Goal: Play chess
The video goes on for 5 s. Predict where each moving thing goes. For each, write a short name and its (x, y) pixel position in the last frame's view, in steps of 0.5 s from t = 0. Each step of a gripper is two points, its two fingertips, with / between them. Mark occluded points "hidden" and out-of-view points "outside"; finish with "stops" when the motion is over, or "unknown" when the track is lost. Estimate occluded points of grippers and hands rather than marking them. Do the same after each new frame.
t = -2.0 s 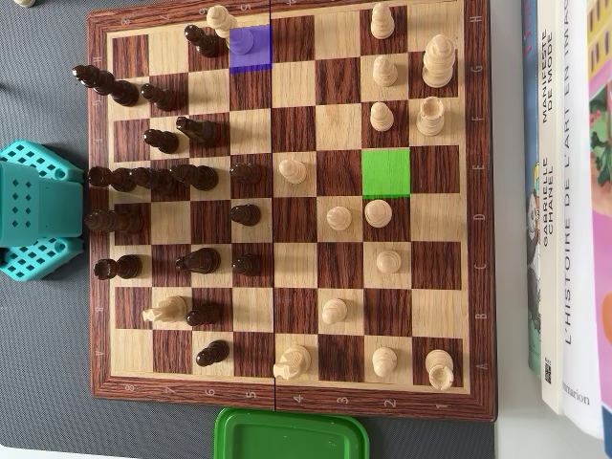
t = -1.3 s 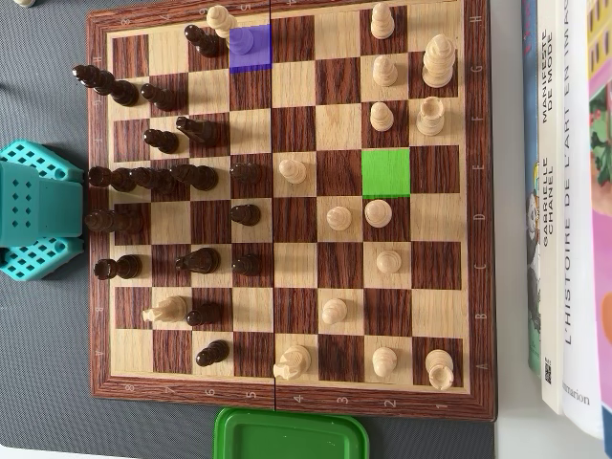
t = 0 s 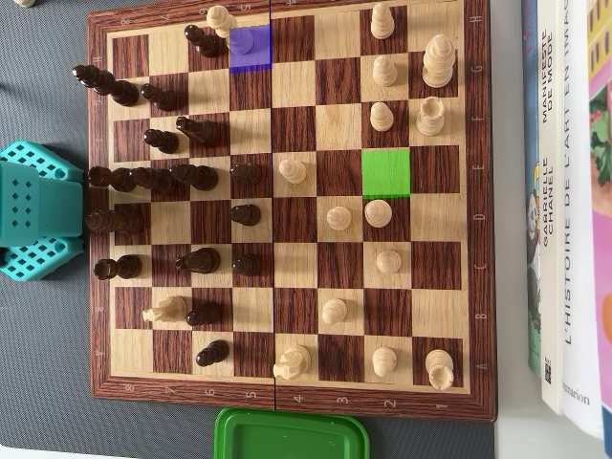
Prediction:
gripper: outside outside outside outside outside (77, 82)/(77, 82) (30, 59)/(30, 59) outside outside outside outside

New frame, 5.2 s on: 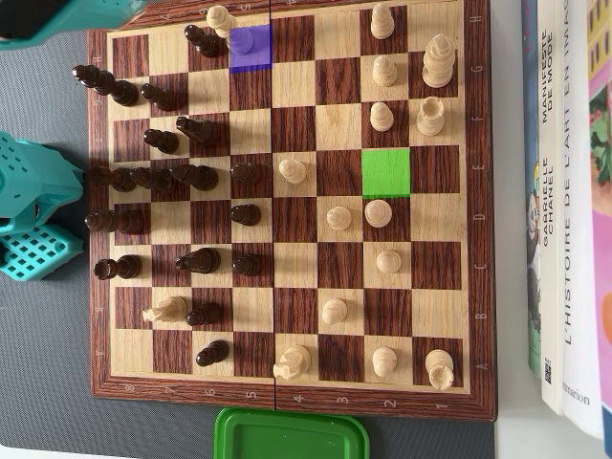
white chess queen: (231, 32) (231, 32) (231, 32) (231, 32) (231, 32) (231, 32) (231, 32) (231, 32) (231, 32) (231, 30) (229, 20)
gripper: outside outside/(196, 6) (197, 12)/(201, 27) (193, 14)/(197, 29) (200, 2)/(204, 18) (209, 1)/(213, 16) (218, 1)/(222, 15) (218, 1)/(222, 15) (218, 5)/(222, 20) stops

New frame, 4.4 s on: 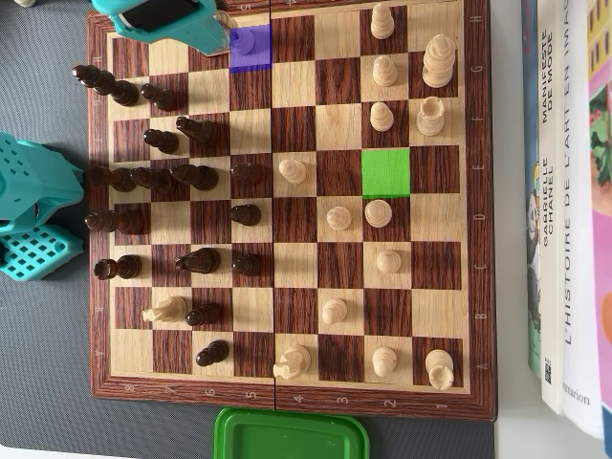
white chess queen: (231, 32) (229, 22) (227, 11) (228, 4) (232, 9) (237, 22) (242, 43) (248, 56) (265, 61) hidden (351, 144)
gripper: (219, 10)/(222, 24) (219, 10)/(220, 17) outside/(217, 5) outside outside outside/(220, 10) (220, 18)/(221, 28) (224, 37)/(225, 49) (245, 40)/(246, 52) (294, 103)/(293, 114) (340, 122)/(339, 132)

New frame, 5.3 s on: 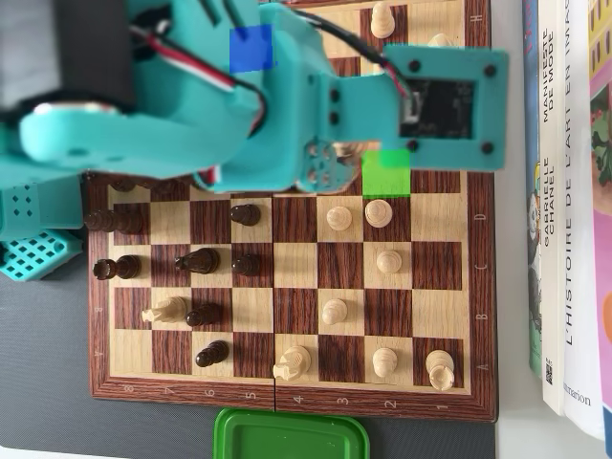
white chess queen: (365, 150) (373, 157) (378, 163) (380, 165) (380, 165) (381, 165) (380, 164) (379, 163) stops
gripper: (356, 130)/(355, 140) (366, 140)/(365, 149) (374, 142)/(374, 151) (374, 151)/(374, 159) (374, 151)/(374, 160) (377, 152)/(376, 161) (376, 149)/(376, 162) (384, 143)/(384, 157) (376, 140)/(377, 160) (376, 134)/(376, 157) (383, 130)/(384, 153)

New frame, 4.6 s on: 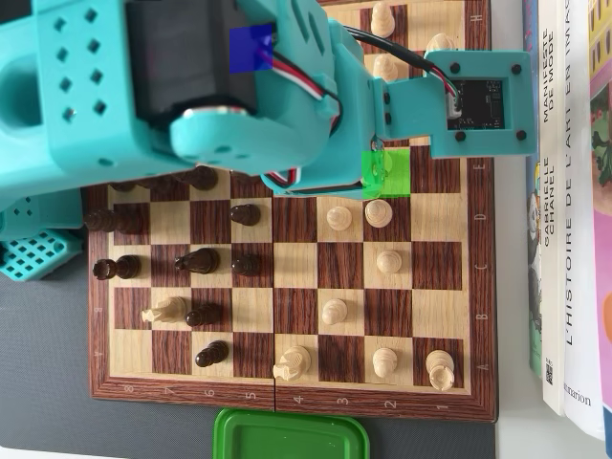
gripper: (376, 134)/(377, 157) (383, 130)/(384, 153) (371, 121)/(372, 147) (305, 157)/(304, 186) (255, 161)/(254, 193) (241, 159)/(241, 195) (174, 140)/(176, 184) (23, 174)/(20, 226) outside outside outside

